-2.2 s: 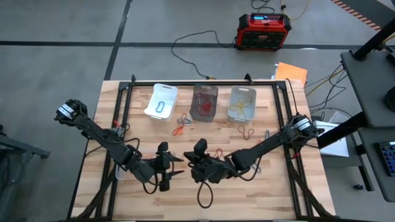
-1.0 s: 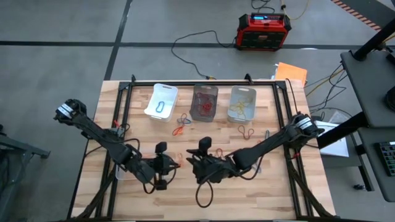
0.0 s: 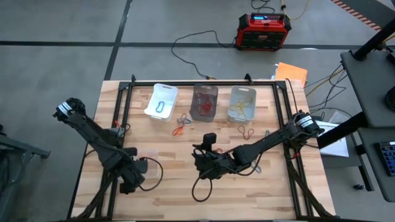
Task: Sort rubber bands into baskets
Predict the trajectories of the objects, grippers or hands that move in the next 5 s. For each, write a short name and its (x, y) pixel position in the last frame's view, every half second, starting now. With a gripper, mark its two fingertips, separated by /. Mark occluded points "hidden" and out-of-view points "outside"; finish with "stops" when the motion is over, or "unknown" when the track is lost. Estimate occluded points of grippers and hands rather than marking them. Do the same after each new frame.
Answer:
robot's left gripper: (134, 174)/(134, 174) (137, 174)/(137, 174) (140, 170)/(140, 173) (149, 165)/(149, 170) (163, 165)/(162, 169) (165, 146)/(164, 151) (166, 141)/(165, 146) (166, 141)/(165, 146) (167, 141)/(166, 146) (167, 141)/(167, 146) (170, 143)/(170, 148)
robot's right gripper: (193, 153)/(193, 146) (193, 153)/(194, 146) (194, 153)/(195, 146) (195, 153)/(196, 146) (200, 155)/(201, 147) (199, 141)/(199, 134) (214, 148)/(213, 141) (217, 156)/(217, 150) (219, 152)/(219, 148) (218, 152)/(218, 152) (212, 150)/(212, 150)

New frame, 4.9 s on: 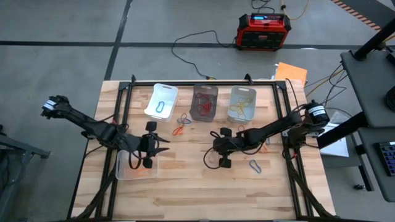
red rubber band: (214, 155) (198, 152) (198, 121) (200, 115) (202, 109) (204, 104) stops
robot's left gripper: (170, 143)/(169, 148) (171, 143)/(170, 148) (171, 139)/(171, 144) (171, 138)/(171, 143) (171, 138)/(171, 143) (171, 138)/(171, 143) (171, 138)/(171, 143) (171, 138)/(171, 143) (171, 138)/(171, 143) (171, 138)/(171, 143) (169, 129)/(170, 134)
robot's right gripper: (214, 150)/(214, 150) (201, 146)/(201, 146) (196, 116)/(196, 116) (204, 92)/(204, 92) (207, 89)/(207, 89) (207, 90)/(209, 89) (202, 99)/(205, 97) (218, 118)/(219, 116) (235, 137)/(237, 135) (251, 148)/(255, 146) (256, 150)/(259, 149)

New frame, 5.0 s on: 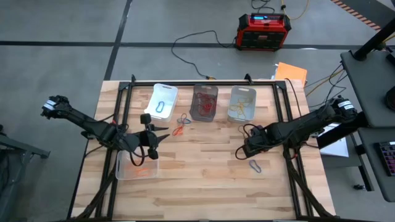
orange rubber band: hidden hidden hidden hidden hidden (204, 148) (203, 148) (203, 148) (203, 148) (182, 154) (160, 160)
robot's left gripper: (169, 129)/(170, 134) (169, 129)/(169, 134) (169, 129)/(170, 134) (170, 136)/(171, 141) (177, 142)/(177, 147) (188, 142)/(188, 150) (199, 141)/(198, 151) (204, 144)/(202, 152) (202, 148)/(202, 148) (195, 147)/(195, 147) (161, 157)/(161, 157)
robot's right gripper: (256, 150)/(259, 149) (257, 147)/(261, 146) (256, 150)/(259, 149) (252, 152)/(252, 152) (220, 155)/(220, 155) (205, 150)/(205, 150) (204, 151)/(204, 151) (204, 151)/(204, 151) (204, 149)/(204, 149) (205, 148)/(205, 144) (205, 144)/(206, 138)

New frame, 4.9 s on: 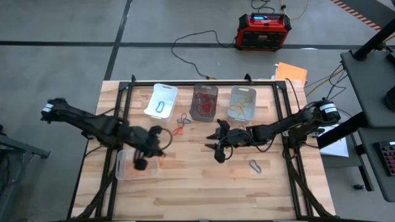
orange rubber band: (162, 159) (147, 163) (145, 166) (148, 167) stops
blue rubber band: (255, 166) (255, 166) (255, 166) (255, 166) (255, 166) (255, 166) (255, 166) (255, 166) (254, 168) hidden (213, 155)
robot's left gripper: (165, 156)/(165, 156) (142, 157)/(142, 157) (142, 159)/(142, 159) (143, 157)/(143, 161) (147, 156)/(147, 162) (162, 137)/(161, 144) (165, 135)/(165, 141) (165, 135)/(165, 141) (166, 135)/(166, 141) (167, 135)/(167, 142) (175, 141)/(175, 147)
robot's right gripper: (205, 144)/(206, 139) (205, 143)/(206, 137) (205, 143)/(206, 137) (205, 143)/(206, 137) (205, 143)/(206, 137) (212, 144)/(215, 139) (246, 159)/(249, 155) (250, 169)/(255, 165) (249, 167)/(254, 163) (244, 164)/(244, 164) (210, 154)/(210, 154)

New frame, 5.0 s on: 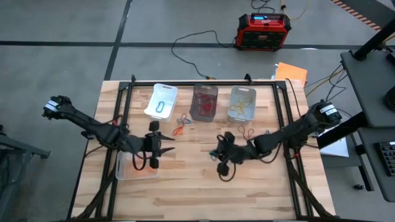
blue rubber band: (213, 155) (199, 146) (196, 144) (196, 144) (191, 138) (186, 132) (171, 117) (161, 104) (160, 103) (161, 105) hidden
robot's left gripper: (175, 141)/(175, 147) (178, 141)/(178, 147) (188, 143)/(188, 150) (198, 147)/(198, 154) (198, 149)/(198, 149) (189, 139)/(189, 139) (163, 109)/(163, 109) (159, 99)/(159, 99) (160, 103)/(160, 103) (157, 97)/(160, 100) (169, 105)/(171, 110)
robot's right gripper: (210, 154)/(210, 154) (197, 143)/(197, 143) (195, 142)/(195, 142) (195, 143)/(195, 143) (195, 144)/(195, 142) (196, 143)/(196, 135) (197, 141)/(198, 133) (198, 142)/(198, 133) (198, 142)/(199, 134) (198, 142)/(199, 134) (201, 140)/(202, 133)

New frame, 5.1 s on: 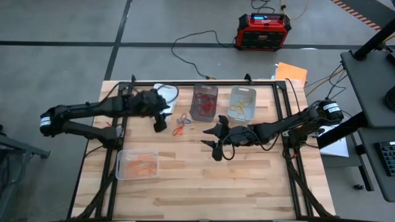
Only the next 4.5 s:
orange rubber band: (178, 130) (178, 130) (178, 130) hidden hidden hidden (182, 139) (183, 138) (181, 150) (181, 150)
red rubber band: (183, 121) (183, 121) (183, 121) (183, 121) (183, 121) (182, 122) (181, 128) (183, 137) (183, 141) (183, 141)
robot's left gripper: (170, 108)/(172, 113) (174, 128)/(174, 134) (179, 132)/(180, 137) (177, 134)/(178, 139) (175, 131)/(176, 135) (175, 135)/(175, 135) (180, 139)/(180, 139) (180, 138)/(180, 138) (179, 146)/(179, 150) (179, 146)/(179, 152)

